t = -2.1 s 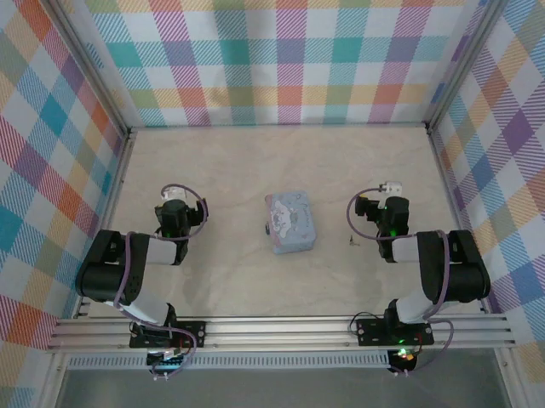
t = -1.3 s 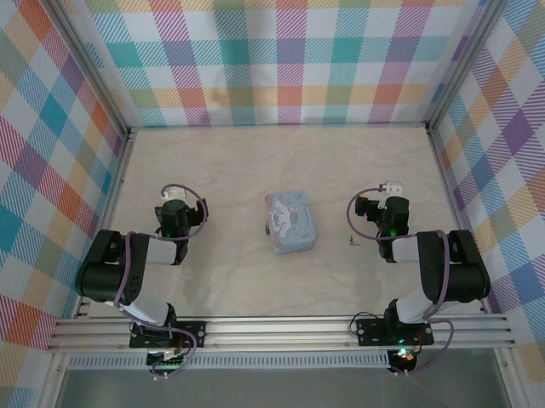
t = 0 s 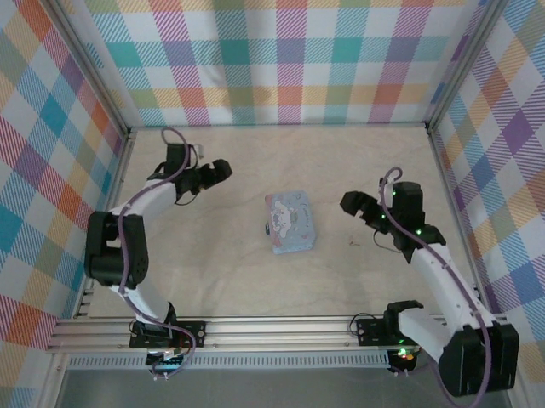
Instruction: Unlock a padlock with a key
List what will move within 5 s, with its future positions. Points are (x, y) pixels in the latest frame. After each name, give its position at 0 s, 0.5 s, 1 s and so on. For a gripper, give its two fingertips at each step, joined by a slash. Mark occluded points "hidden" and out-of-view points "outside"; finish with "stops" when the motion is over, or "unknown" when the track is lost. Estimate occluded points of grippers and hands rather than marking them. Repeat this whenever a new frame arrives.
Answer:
light blue cartoon tin box: (290, 222) (290, 222) (290, 222) (290, 223) (287, 224) (285, 217) (287, 207) (291, 200) stops
small blue padlock: (267, 229) (267, 229) (267, 229) (268, 231) (266, 236) (272, 234) (284, 228) (291, 221) stops
robot's left gripper: (208, 178)/(229, 170) (257, 181)/(277, 181) (268, 175)/(291, 178) (273, 196)/(294, 199) (264, 204)/(285, 207) (255, 208)/(275, 211) (258, 215)/(276, 213) (263, 208)/(282, 206) (261, 206)/(282, 203) (248, 206)/(271, 203) (268, 227)/(293, 232)
robot's right gripper: (345, 197)/(364, 208) (324, 239)/(341, 248) (309, 246)/(328, 256) (296, 248)/(315, 258) (292, 238)/(307, 247) (297, 216)/(310, 224) (301, 200)/(313, 208) (305, 190)/(318, 197) (306, 190)/(322, 198) (328, 190)/(345, 198) (349, 230)/(363, 235)

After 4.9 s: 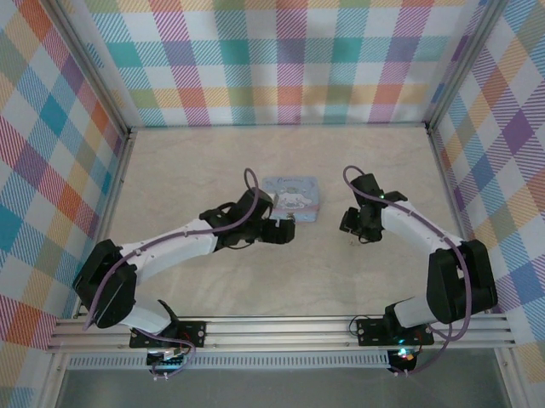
small metal keys on a ring: (353, 242) (353, 242) (353, 242) (337, 212) (321, 182) (310, 164) (301, 166) (294, 174) (290, 177) (290, 184) (290, 196)
robot's left gripper: (265, 224)/(290, 228) (275, 233)/(300, 240) (275, 233)/(300, 240) (273, 230)/(298, 237) (245, 199)/(269, 196) (236, 187)/(256, 181) (256, 167)/(271, 164) (277, 169)/(288, 169) (283, 168)/(289, 169) (283, 170)/(283, 170) (284, 188)/(284, 189)
robot's right gripper: (348, 226)/(364, 232) (349, 237)/(360, 242) (351, 239)/(354, 240) (354, 231)/(355, 232) (338, 180)/(339, 180) (315, 161)/(315, 160) (303, 167)/(304, 167) (293, 177)/(294, 177) (292, 177)/(293, 176) (291, 188)/(306, 178) (307, 190)/(322, 188)

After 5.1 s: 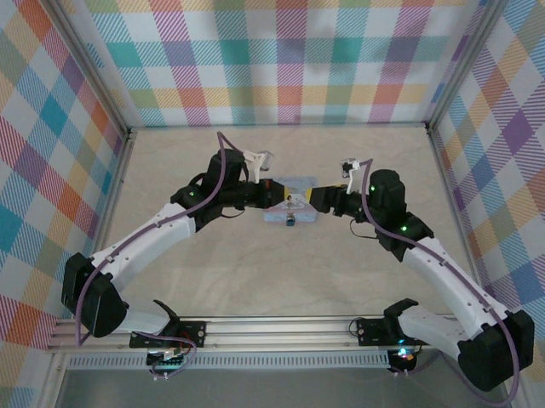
small metal keys on a ring: (290, 199) (295, 198) (295, 197) (295, 198) (306, 182) (308, 165) (298, 164) (296, 163) (294, 162) (289, 169) (279, 188)
robot's left gripper: (287, 190)/(287, 190) (294, 187)/(294, 187) (295, 187)/(295, 188) (293, 187)/(296, 188) (266, 177)/(281, 174) (266, 163)/(281, 154) (285, 153)/(297, 144) (290, 151)/(295, 147) (294, 151)/(295, 150) (288, 155)/(288, 155) (275, 173)/(275, 173)
robot's right gripper: (307, 189)/(319, 187) (297, 191)/(301, 190) (298, 192)/(299, 191) (298, 193)/(299, 193) (311, 178)/(312, 178) (314, 159)/(315, 159) (302, 162)/(303, 161) (300, 162)/(300, 162) (298, 163)/(299, 163) (304, 175)/(318, 165) (305, 202)/(325, 195)

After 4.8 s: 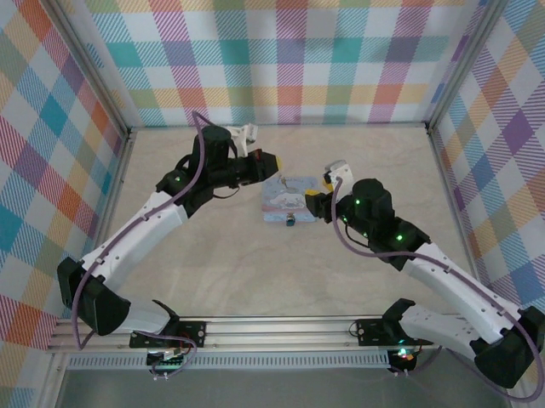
small metal keys on a ring: (283, 180) (274, 200) (284, 201) (289, 200) (288, 201) (286, 201) (288, 205) (289, 207) (295, 205) (314, 198) (329, 196)
robot's left gripper: (279, 161)/(279, 160) (273, 186)/(273, 186) (285, 185)/(285, 185) (288, 182)/(288, 182) (289, 180)/(289, 180) (286, 180)/(286, 180) (277, 179)/(284, 179) (288, 186)/(288, 186) (286, 186)/(288, 186) (256, 188)/(279, 186) (248, 195)/(274, 188)
robot's right gripper: (309, 188)/(325, 180) (302, 204)/(321, 200) (298, 192)/(303, 193) (294, 186)/(293, 186) (289, 190)/(288, 190) (288, 191)/(288, 190) (290, 194)/(290, 194) (289, 197)/(289, 197) (290, 197)/(290, 197) (308, 187)/(309, 187) (336, 200)/(336, 201)

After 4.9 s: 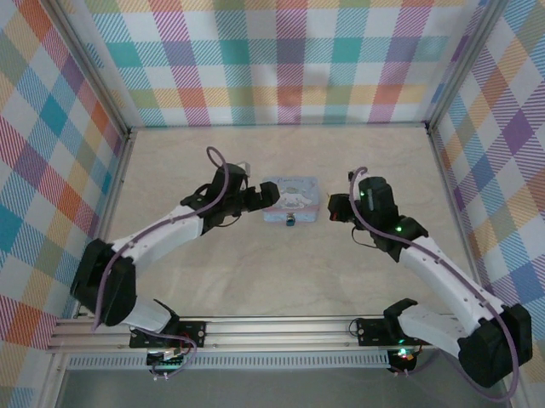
light blue cartoon tin box: (290, 199) (292, 198) (294, 198) (294, 198) (294, 197) (295, 197) (296, 195) (300, 193) (303, 193) stops
small blue padlock: (290, 220) (291, 219) (291, 218) (290, 218) (289, 217) (289, 217) (293, 215) (301, 214) (303, 213) stops
robot's left gripper: (247, 196)/(273, 190) (256, 184)/(281, 176) (268, 175)/(292, 167) (251, 184)/(275, 175) (258, 210)/(280, 207) (277, 215)/(299, 220) (288, 213)/(308, 220) (297, 214)/(314, 221) (301, 213)/(316, 220) stops
robot's right gripper: (332, 196)/(333, 196) (340, 203)/(341, 203) (329, 202)/(329, 202) (330, 201)/(331, 202) (327, 162)/(327, 162) (315, 159)/(315, 159) (310, 168)/(310, 168) (309, 166)/(309, 166) (311, 165)/(312, 165) (327, 158)/(327, 158) (339, 184)/(340, 184)

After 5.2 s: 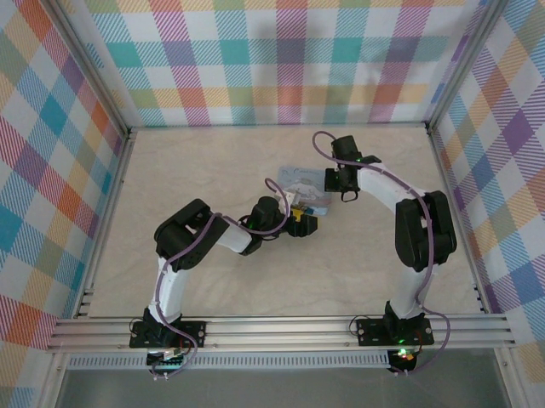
light blue cartoon tin box: (304, 190) (298, 190) (293, 189) (290, 188) (288, 188) (286, 188) (284, 188) (280, 189) stops
small blue padlock: (307, 211) (298, 210) (290, 209) (287, 208) (285, 207) hidden hidden hidden hidden hidden hidden
robot's left gripper: (306, 211)/(320, 218) (303, 210)/(315, 214) (297, 209)/(305, 210) (292, 208)/(301, 209) (292, 207)/(302, 209) (285, 208)/(293, 208) (283, 208)/(285, 208) stops
robot's right gripper: (335, 182)/(336, 182) (330, 181)/(331, 181) (325, 184)/(326, 184) (323, 185)/(324, 186) (320, 186)/(321, 186) (317, 187)/(317, 187) (316, 188)/(316, 188) (313, 184)/(314, 184) (309, 178)/(310, 178) (326, 183)/(327, 183) (329, 192)/(330, 192)

